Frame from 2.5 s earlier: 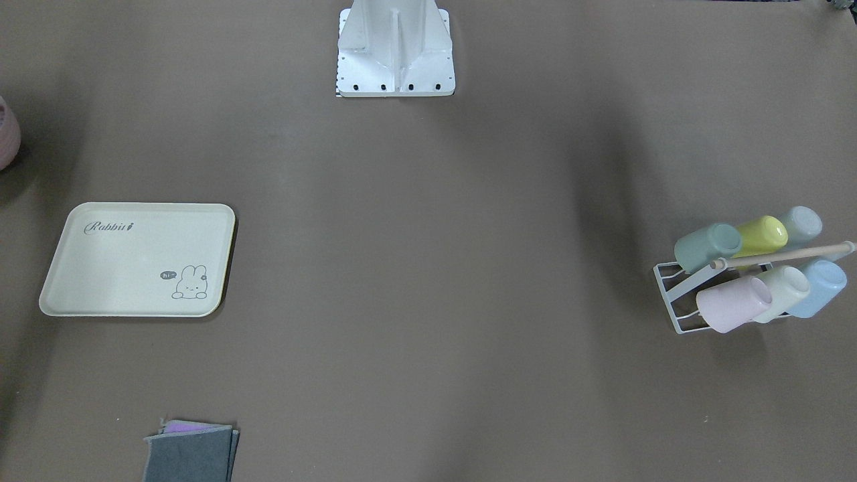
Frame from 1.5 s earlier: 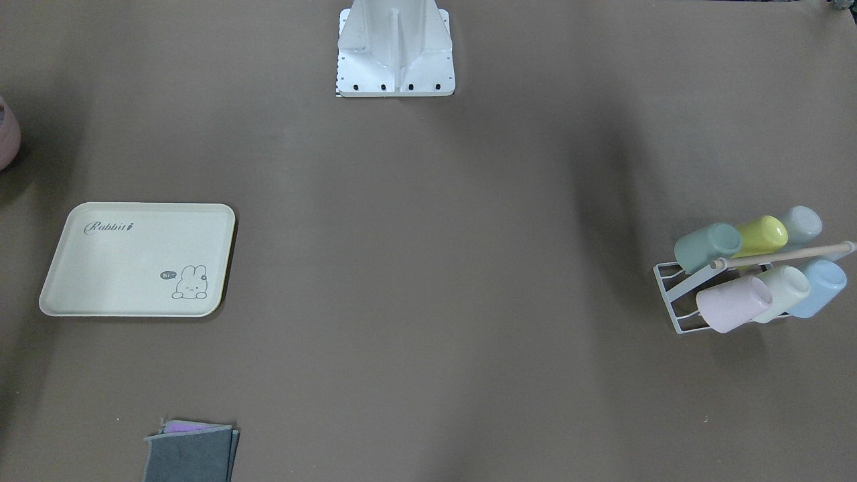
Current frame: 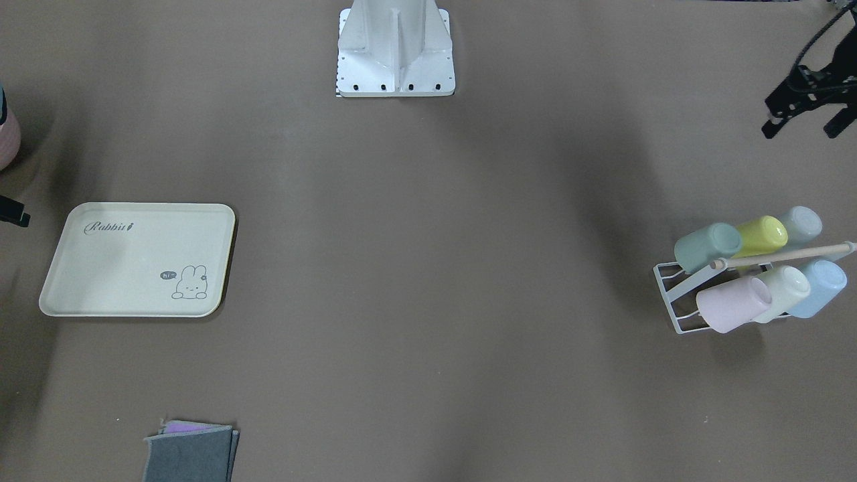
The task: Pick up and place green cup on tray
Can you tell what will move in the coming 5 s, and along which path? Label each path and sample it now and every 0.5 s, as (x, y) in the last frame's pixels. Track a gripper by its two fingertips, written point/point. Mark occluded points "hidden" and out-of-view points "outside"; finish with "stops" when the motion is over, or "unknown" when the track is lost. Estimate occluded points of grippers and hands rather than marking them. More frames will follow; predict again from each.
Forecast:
robot's left gripper: (819, 133)/(761, 133) (704, 152)/(648, 136) (654, 177)/(618, 154) (660, 185)/(656, 166) (666, 200)/(688, 180) (665, 216)/(694, 194) (670, 225)/(702, 203) (670, 228)/(705, 206) (680, 234)/(715, 210) (687, 241)/(722, 216) (691, 250)/(725, 225)
robot's right gripper: (37, 222)/outside (49, 237)/(5, 235) (68, 246)/(26, 244) (78, 250)/(42, 249) (82, 252)/(52, 252) (77, 252)/(58, 251) (74, 251)/(59, 251) (69, 251)/(62, 250) (69, 251)/(66, 251) (72, 248)/(69, 248) (68, 241)/(66, 241)

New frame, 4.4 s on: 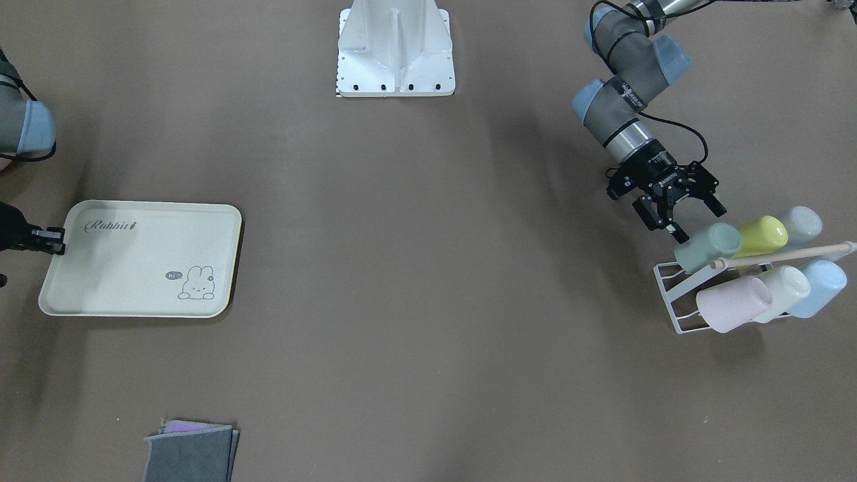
white rabbit tray: (142, 258) (147, 256) (154, 243) (222, 230) (306, 218) (377, 204) (423, 196) (437, 199) (434, 208) (433, 216) (433, 217)
green cup: (707, 248) (707, 248) (707, 248) (708, 248) (708, 248) (715, 244) (739, 229) (768, 197) (733, 185) (664, 191) (580, 190)
robot's left gripper: (688, 239)/(722, 214) (690, 249)/(724, 223) (694, 257)/(727, 231) (699, 260)/(733, 234) (697, 264)/(730, 238) (705, 263)/(729, 244) (730, 253)/(754, 234) (762, 214)/(787, 199) (752, 189)/(763, 190) (671, 199)/(657, 202) (573, 196)/(549, 187)
robot's right gripper: (71, 249)/(68, 249) (70, 242)/(67, 243) (70, 232)/(68, 233) (116, 221)/(113, 221) (216, 211)/(213, 211) (302, 200)/(299, 200) (346, 191)/(344, 192) (356, 197)/(354, 197) (357, 200)/(350, 201) (348, 202)/(308, 205) (236, 218)/(192, 226)

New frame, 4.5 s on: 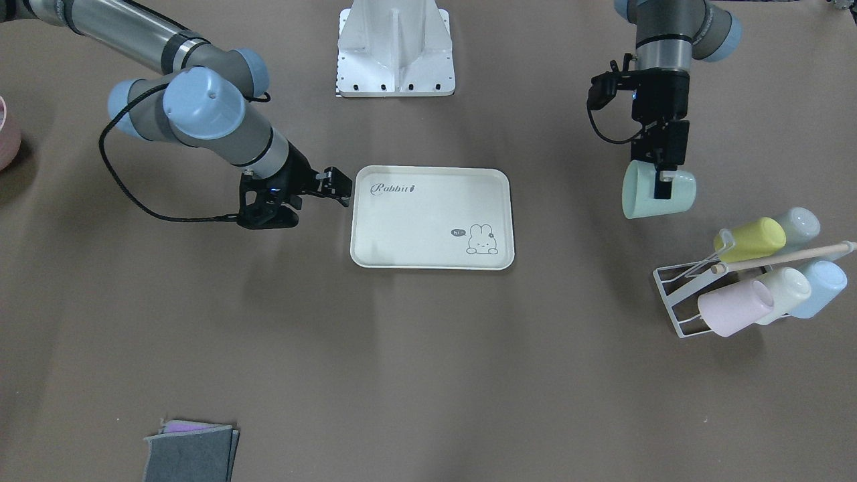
green cup: (659, 191) (574, 190) (489, 189) (442, 190) (430, 193) (422, 196) (421, 200) (421, 204) (424, 204) stops
robot's left gripper: (664, 199)/(649, 202) (566, 196)/(543, 186) (481, 196)/(461, 175) (437, 212)/(420, 186) (428, 208)/(413, 180) (424, 216)/(409, 188) (421, 219)/(406, 191) (425, 221)/(407, 189) (439, 221)/(417, 183) (440, 206)/(417, 166) (459, 220)/(424, 179)
robot's right gripper: (343, 203)/(302, 206) (226, 219)/(182, 227) (70, 227)/(22, 236) outside outside outside outside stops

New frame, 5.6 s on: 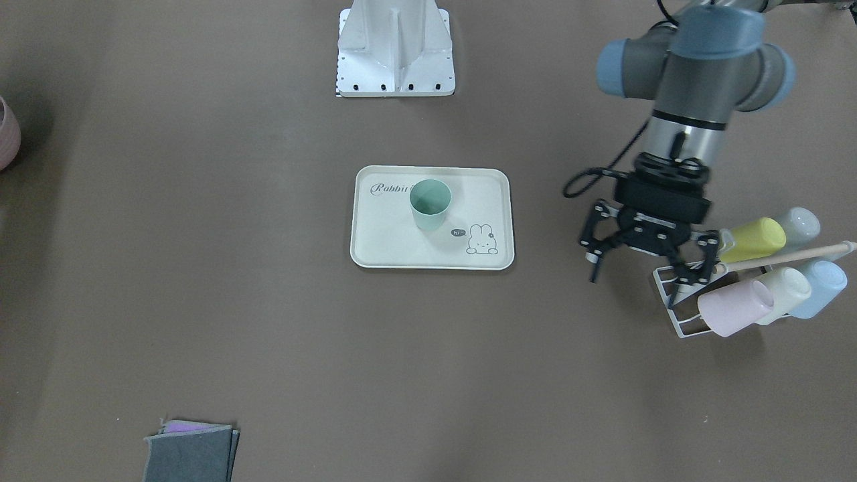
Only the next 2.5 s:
robot's left gripper: (638, 297)/(574, 272) outside/(806, 283) outside outside outside outside

